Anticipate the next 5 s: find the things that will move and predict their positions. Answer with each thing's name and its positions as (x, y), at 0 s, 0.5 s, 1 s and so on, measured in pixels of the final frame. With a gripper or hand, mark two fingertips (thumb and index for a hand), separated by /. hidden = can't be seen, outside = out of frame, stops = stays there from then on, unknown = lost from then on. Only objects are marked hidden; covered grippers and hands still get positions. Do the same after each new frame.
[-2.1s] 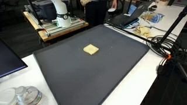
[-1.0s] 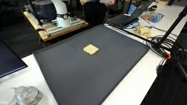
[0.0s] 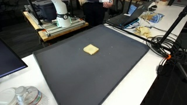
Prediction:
white scraper blade: (105, 1) (106, 1) (106, 1) hidden hidden hidden (99, 0) (99, 3) (99, 8) (101, 20) (101, 26)
human hand: (106, 3)/(103, 5) (106, 7)/(103, 9) (105, 11)/(102, 13) (107, 9)/(105, 11) (108, 7)/(109, 9) (108, 5)/(109, 7) (106, 3)/(107, 5) (107, 2)/(108, 4) (108, 2)/(109, 4) stops
gripper: outside outside outside outside outside outside outside outside (94, 7)/(95, 7) (95, 19)/(95, 19) (95, 24)/(96, 24)

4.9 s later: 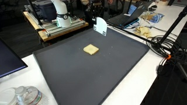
white scraper blade: (101, 26) (101, 26) (101, 26) (101, 26) (101, 26) (101, 26) (102, 28) (104, 31) (106, 34) (108, 38) (108, 41)
gripper: (95, 24)/(95, 24) (95, 24)/(96, 24) (95, 24)/(96, 24) (95, 24)/(96, 24) (95, 24)/(96, 24) (95, 24)/(96, 24) (95, 25)/(96, 24) (101, 31)/(101, 31) (103, 34)/(103, 34) (105, 35)/(106, 35) (106, 38)/(107, 38)

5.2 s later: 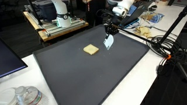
white scraper blade: (109, 42) (107, 44) (104, 42) (102, 37) (101, 32) (99, 32) (97, 32) (91, 34) (86, 31) (85, 28) (91, 30)
gripper: (106, 39)/(107, 39) (105, 41)/(105, 41) (101, 40)/(101, 40) (99, 36)/(99, 36) (97, 33)/(97, 33) (95, 31)/(95, 31) (94, 32)/(94, 32) (88, 34)/(88, 34) (83, 31)/(84, 31) (81, 28)/(82, 27) (86, 29)/(87, 28)

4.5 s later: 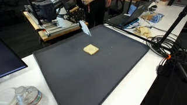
white scraper blade: (85, 28) (92, 30) (95, 32) (97, 34) (99, 35) (98, 35) (97, 37) (95, 40) (94, 42) (94, 43) (94, 45)
gripper: (82, 27)/(82, 27) (87, 29)/(87, 28) (93, 33)/(93, 33) (97, 33)/(98, 33) (95, 32)/(95, 32) (94, 32)/(95, 32) (94, 34)/(94, 34) (91, 37)/(91, 37) (90, 39)/(90, 39) (90, 41)/(90, 40) (90, 42)/(90, 42)

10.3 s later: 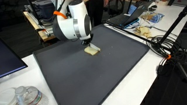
white scraper blade: (94, 47) (95, 46) (95, 45) (95, 43) (96, 36) (100, 31) (101, 30) (102, 29) (103, 29) (99, 34) (98, 34)
human hand: (104, 4)/(104, 7) (104, 4)/(104, 7) (104, 4)/(104, 7) (105, 4)/(105, 7) (105, 4)/(105, 7) (106, 4)/(106, 7) (105, 4)/(105, 7) outside outside (109, 5)/(108, 7) (110, 5)/(110, 8)
gripper: (89, 46)/(89, 45) (89, 45)/(90, 45) (90, 44)/(90, 43) (90, 40)/(90, 40) (90, 35)/(91, 34) (97, 29)/(97, 29) (96, 30)/(96, 30) (96, 28)/(97, 27) (99, 27)/(99, 27) (95, 34)/(95, 34) (95, 33)/(96, 33)

